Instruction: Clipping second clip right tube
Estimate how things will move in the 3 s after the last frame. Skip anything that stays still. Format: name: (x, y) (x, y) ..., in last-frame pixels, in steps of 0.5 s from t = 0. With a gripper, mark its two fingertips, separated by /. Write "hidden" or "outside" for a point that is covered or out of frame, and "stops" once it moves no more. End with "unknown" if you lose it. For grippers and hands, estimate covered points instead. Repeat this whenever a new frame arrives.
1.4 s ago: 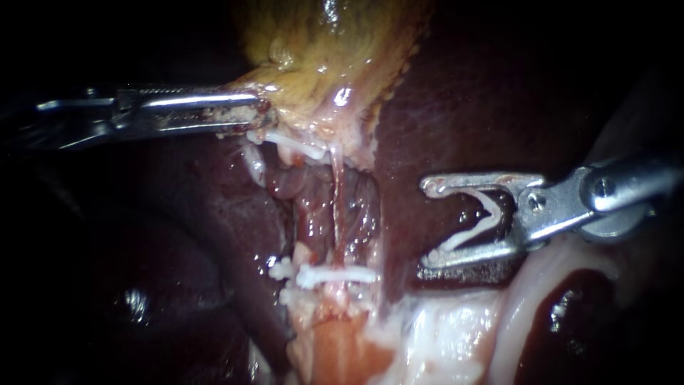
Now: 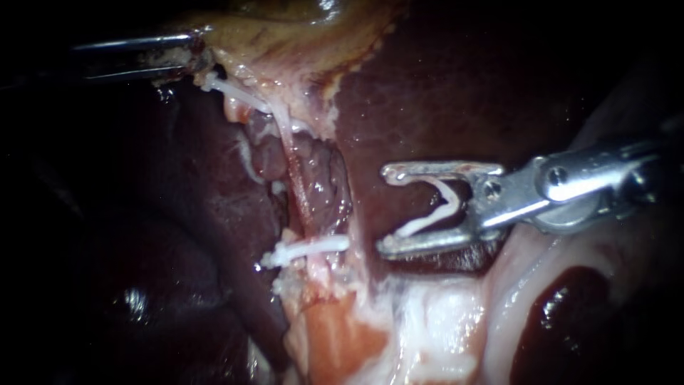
white surgical clip: (429, 206) (366, 223) (318, 242) (310, 258) (305, 268) stops
thin pink tube: (298, 187) (299, 186) (298, 188) (291, 192) (289, 196) (292, 199) (294, 201)
right gripper: (384, 172)/(379, 247) (328, 194)/(319, 264) (283, 219)/(274, 286) (266, 237)/(263, 304) (257, 252)/(257, 312) (257, 266)/(257, 303) (258, 277)/(258, 295)

